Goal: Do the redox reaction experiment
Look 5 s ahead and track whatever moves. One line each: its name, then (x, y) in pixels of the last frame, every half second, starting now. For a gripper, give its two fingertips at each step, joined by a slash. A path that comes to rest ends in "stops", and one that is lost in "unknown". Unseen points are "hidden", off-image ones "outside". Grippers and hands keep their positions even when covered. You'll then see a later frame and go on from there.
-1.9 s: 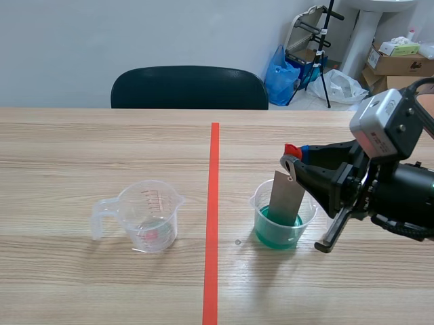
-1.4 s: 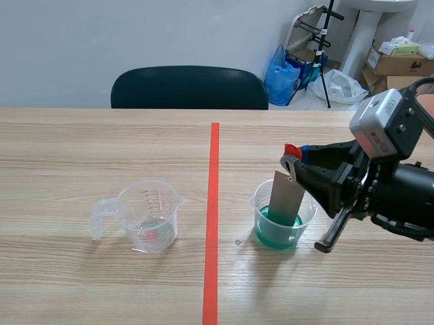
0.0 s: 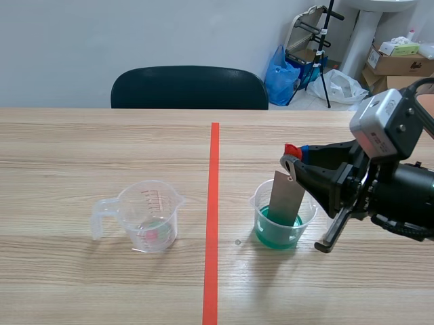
metal plate: (285, 200) (285, 200) (285, 200) (285, 200) (285, 200) (285, 200) (285, 200) (287, 197) (290, 189) (293, 181) (302, 161)
red hook handle: (292, 157) (292, 157) (292, 157) (292, 157) (292, 157) (292, 157) (292, 157) (294, 152) (299, 140) (303, 128) (316, 99)
robot's right gripper: (289, 155)/(290, 154) (289, 155)/(290, 154) (289, 155)/(290, 154) (289, 155)/(290, 154) (289, 155)/(290, 154) (289, 155)/(290, 154) (289, 155)/(290, 154) (289, 156)/(290, 154) (289, 155)/(290, 154) (294, 130)/(295, 129) (310, 100)/(311, 98)

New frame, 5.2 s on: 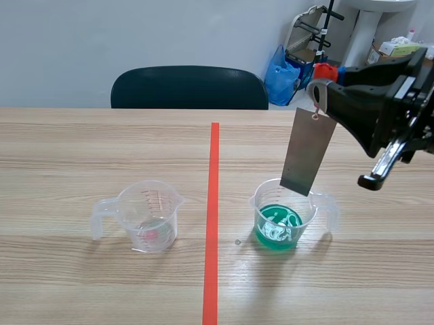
metal plate: (307, 150) (307, 144) (307, 137) stops
red hook handle: (323, 83) (323, 66) (325, 52) (328, 50) stops
robot's right gripper: (318, 79)/(319, 78) (318, 59)/(319, 58) (322, 52)/(324, 51) stops

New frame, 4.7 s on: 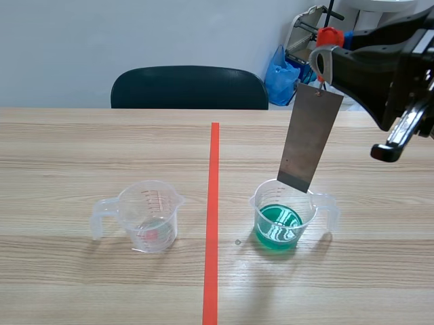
robot's left gripper: outside outside (20, 200)/(20, 200) (174, 142)/(174, 142) (231, 135)/(231, 135) (274, 141)/(274, 141) (275, 141)/(275, 141) (270, 142)/(270, 142) (104, 145)/(104, 145) outside outside

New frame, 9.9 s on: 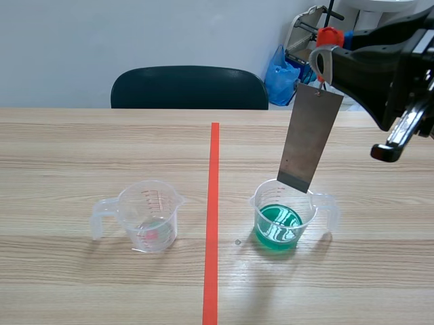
metal plate: (309, 136) (309, 136) (309, 138) (308, 149) (299, 165) (292, 177) (286, 187) (288, 194) stops
red hook handle: (328, 50) (328, 50) (328, 53) (327, 71) (313, 96) (304, 119) (298, 135) (296, 146) stops
robot's right gripper: (322, 52)/(323, 51) (322, 52)/(323, 51) (322, 53)/(323, 52) (320, 75)/(322, 74) (305, 96)/(306, 95) (299, 124)/(300, 123) (294, 141)/(295, 140) (292, 146)/(293, 146) stops

